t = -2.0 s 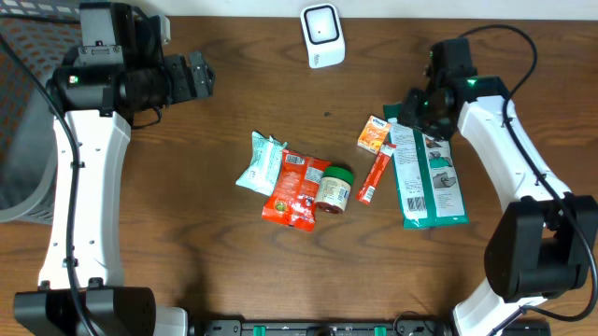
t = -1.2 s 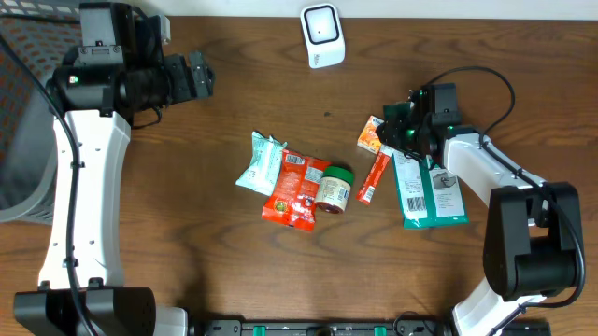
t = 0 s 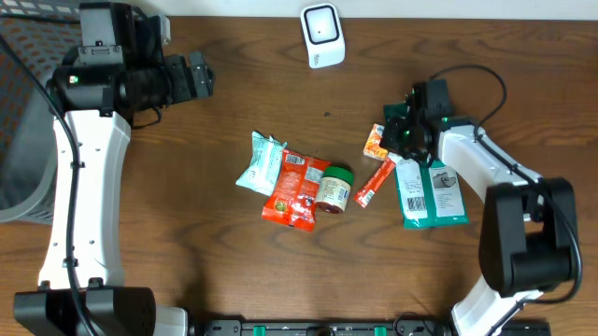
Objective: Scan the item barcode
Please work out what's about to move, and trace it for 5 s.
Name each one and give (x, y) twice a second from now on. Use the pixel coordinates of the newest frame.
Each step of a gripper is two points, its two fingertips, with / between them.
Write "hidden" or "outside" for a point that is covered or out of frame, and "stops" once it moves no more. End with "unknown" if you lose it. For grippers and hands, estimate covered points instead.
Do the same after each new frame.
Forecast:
small orange box: (378, 143) hidden (368, 141) (365, 137) (360, 125) (371, 125) (368, 132) (365, 135) stops
robot's right gripper: (386, 141)/(386, 141) (368, 125)/(368, 125) (365, 140)/(365, 140) (364, 134)/(364, 134) (359, 124)/(359, 124) (374, 124)/(374, 124) (369, 131)/(369, 131) (355, 137)/(367, 132) (353, 129)/(367, 125) (359, 117)/(386, 115) (351, 140)/(376, 137)

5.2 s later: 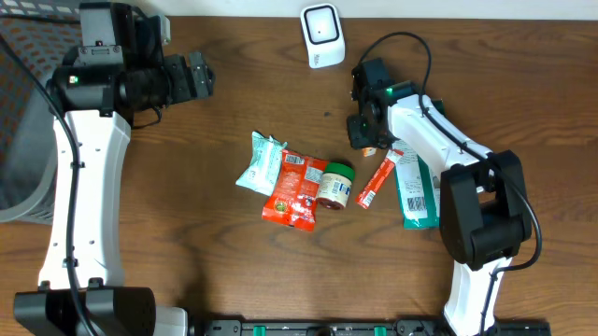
robot's right gripper: (357, 140)/(371, 138) (355, 139)/(378, 136) (356, 125)/(387, 121) (356, 129)/(403, 127) (376, 142)/(422, 146) (385, 155)/(417, 162) (366, 179)/(392, 187) (357, 155)/(400, 171) (315, 165)/(357, 175) (315, 177)/(354, 185) (321, 172)/(358, 179)

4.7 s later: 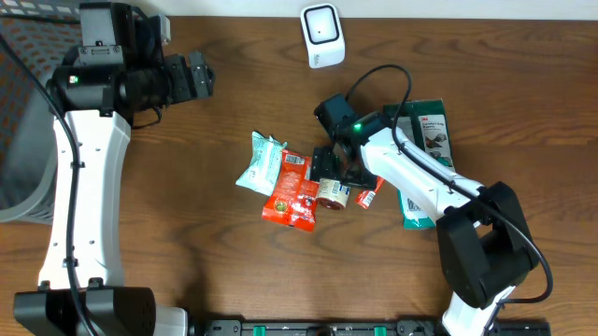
robot's right gripper: (319, 175)/(356, 182) (322, 174)/(359, 180) (323, 176)/(358, 183) (323, 179)/(352, 186) (323, 181)/(354, 184) (328, 185)/(354, 184) (326, 182)/(355, 180) (326, 184)/(357, 181) (322, 177)/(352, 173) (325, 178)/(349, 176) (332, 178)/(357, 175)

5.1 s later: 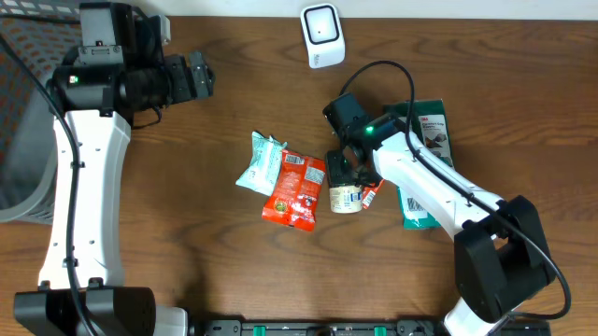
green-lidded jar: (345, 192) (347, 196) (347, 195) (345, 189) hidden (344, 140) (344, 140) (345, 140) (344, 142) (344, 145) (351, 146)
small orange box: hidden (364, 137) (364, 137) (368, 136) (381, 133) hidden (381, 133) stops
robot's right gripper: (332, 178)/(357, 175) (333, 182)/(358, 179) (339, 190)/(365, 186) (334, 178)/(360, 175) (334, 179)/(356, 176) (337, 164)/(376, 161) (346, 114)/(388, 110) (327, 117)/(363, 108) (318, 133)/(350, 123) (322, 136)/(345, 128) (335, 134)/(361, 127)

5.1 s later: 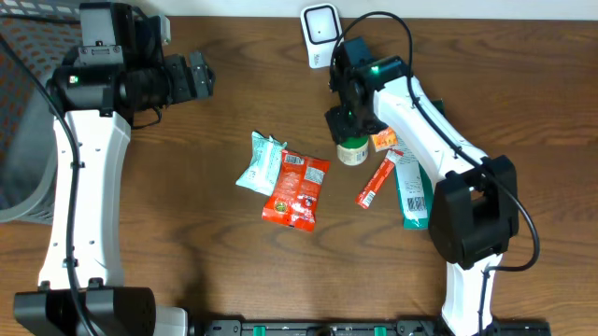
green-lidded jar: (352, 147) (346, 153) (347, 161) (346, 170) (346, 169) (346, 169) (346, 169) (346, 169) (346, 169) (346, 169) (341, 139)
robot's right gripper: (335, 137)/(361, 129) (330, 144)/(357, 139) (330, 152)/(356, 146) (326, 161)/(362, 154) (328, 150)/(374, 143) (326, 157)/(368, 151) (326, 167)/(362, 162) (327, 175)/(360, 171) (326, 174)/(357, 171) (330, 173)/(356, 170) (326, 145)/(354, 142)

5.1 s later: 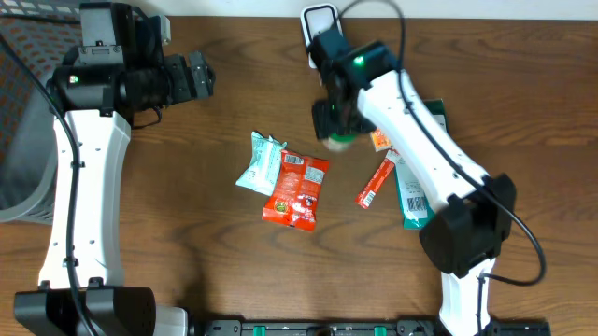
green-lidded jar: (340, 132) hidden hidden (320, 17) (329, 12) (329, 12) (326, 11) (322, 10) (382, 55) (457, 113) (502, 147)
robot's right gripper: (322, 128)/(352, 124) (320, 30)/(350, 30) (312, 4)/(340, 6) (310, 18)/(334, 20) (321, 10)/(345, 12) (319, 12)/(343, 14) (317, 10)/(341, 11) (310, 13)/(334, 11) (349, 22)/(380, 21) (455, 110)/(486, 117) (501, 164)/(528, 178)

